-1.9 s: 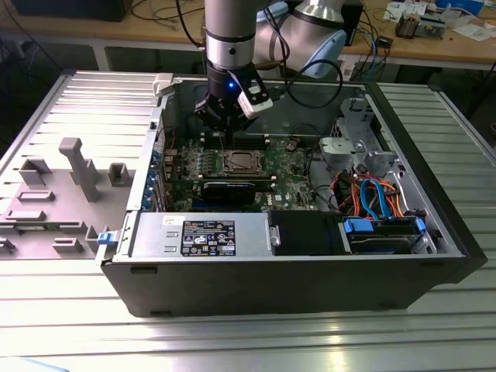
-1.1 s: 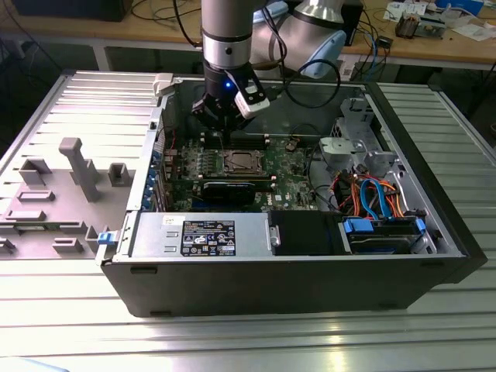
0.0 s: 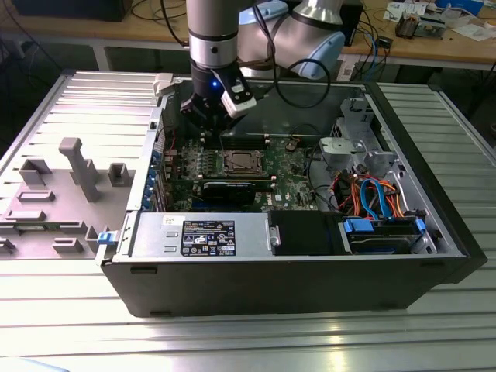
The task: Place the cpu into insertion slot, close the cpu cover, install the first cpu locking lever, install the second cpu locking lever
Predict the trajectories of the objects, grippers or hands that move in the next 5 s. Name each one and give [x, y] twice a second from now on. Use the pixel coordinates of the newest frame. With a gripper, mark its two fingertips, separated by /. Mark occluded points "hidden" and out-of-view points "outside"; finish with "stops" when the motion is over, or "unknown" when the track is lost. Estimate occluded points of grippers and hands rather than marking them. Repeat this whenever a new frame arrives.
gripper: [216, 144]/[216, 144] [215, 141]/[214, 141] [213, 137]/[212, 137] [213, 134]/[212, 134] [213, 132]/[212, 132] [213, 132]/[212, 132] [214, 132]/[214, 132] [217, 132]/[216, 132] [218, 132]/[218, 132] stops

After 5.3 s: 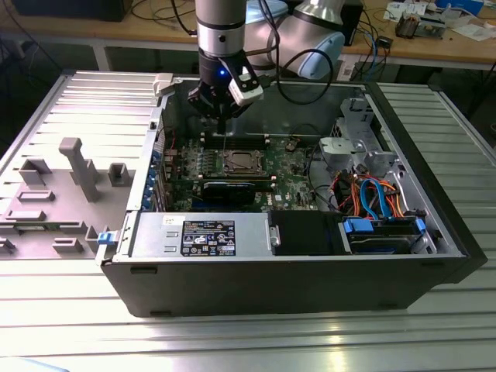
metal CPU locking lever: [225, 142] [238, 143] stops

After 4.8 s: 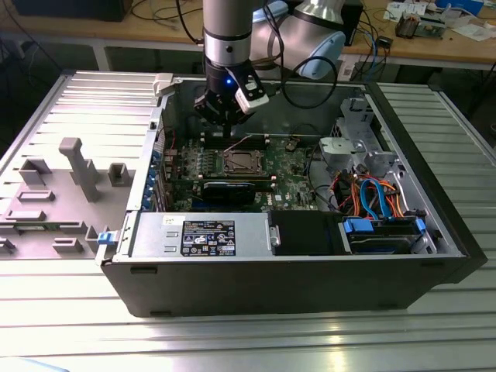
gripper: [228, 138]/[227, 138] [228, 138]/[227, 138] [228, 139]/[228, 139] [228, 139]/[228, 139] [229, 139]/[229, 139] [230, 140]/[230, 140] [230, 143]/[230, 143] [230, 145]/[230, 145] stops

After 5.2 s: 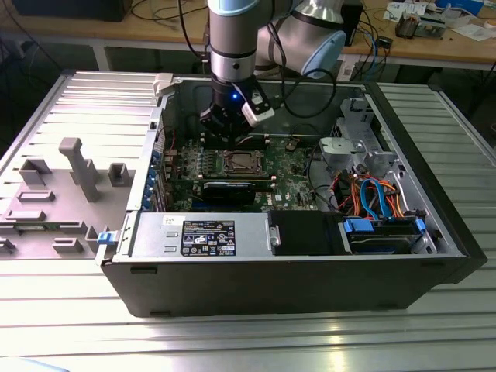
gripper: [232, 149]/[231, 149] [233, 150]/[233, 150] [236, 151]/[235, 151] [238, 152]/[238, 152] [240, 153]/[240, 153] [240, 153]/[240, 153] [238, 153]/[237, 153] [237, 149]/[237, 149] stops

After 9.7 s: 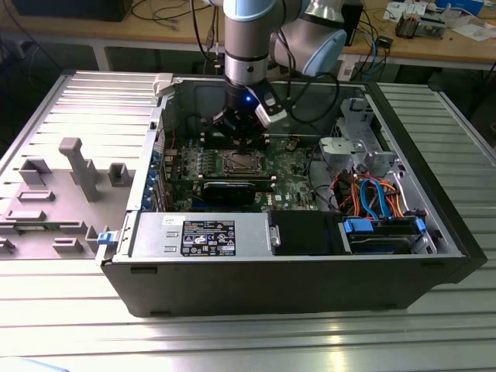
gripper: [243, 151]/[242, 151] [245, 152]/[244, 152] [246, 152]/[246, 152] [250, 152]/[249, 152] [252, 153]/[252, 153] [253, 151]/[253, 151] [254, 147]/[254, 147] [248, 148]/[248, 148] [240, 148]/[240, 148] [232, 147]/[232, 147] [232, 146]/[232, 146]

